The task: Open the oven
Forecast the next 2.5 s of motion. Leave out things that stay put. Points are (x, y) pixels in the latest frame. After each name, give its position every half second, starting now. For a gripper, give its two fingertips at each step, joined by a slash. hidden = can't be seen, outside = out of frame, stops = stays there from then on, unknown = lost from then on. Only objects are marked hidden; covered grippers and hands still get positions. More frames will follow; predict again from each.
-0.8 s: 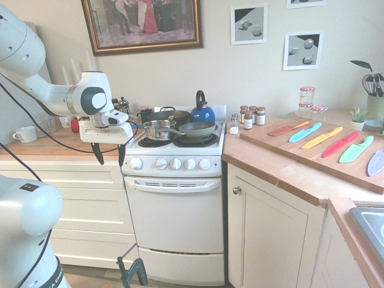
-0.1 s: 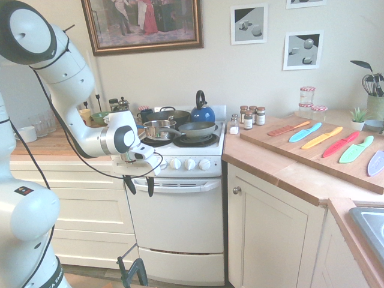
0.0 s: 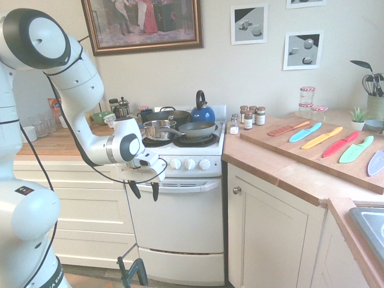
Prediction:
white oven door: (176, 214) (176, 214) (176, 214) (174, 217) (172, 222) (168, 234)
robot gripper: (139, 199)/(155, 201) (146, 188)/(162, 189) (149, 185)/(165, 187) (152, 202)/(169, 203) (154, 220)/(172, 221) (151, 241)/(170, 241)

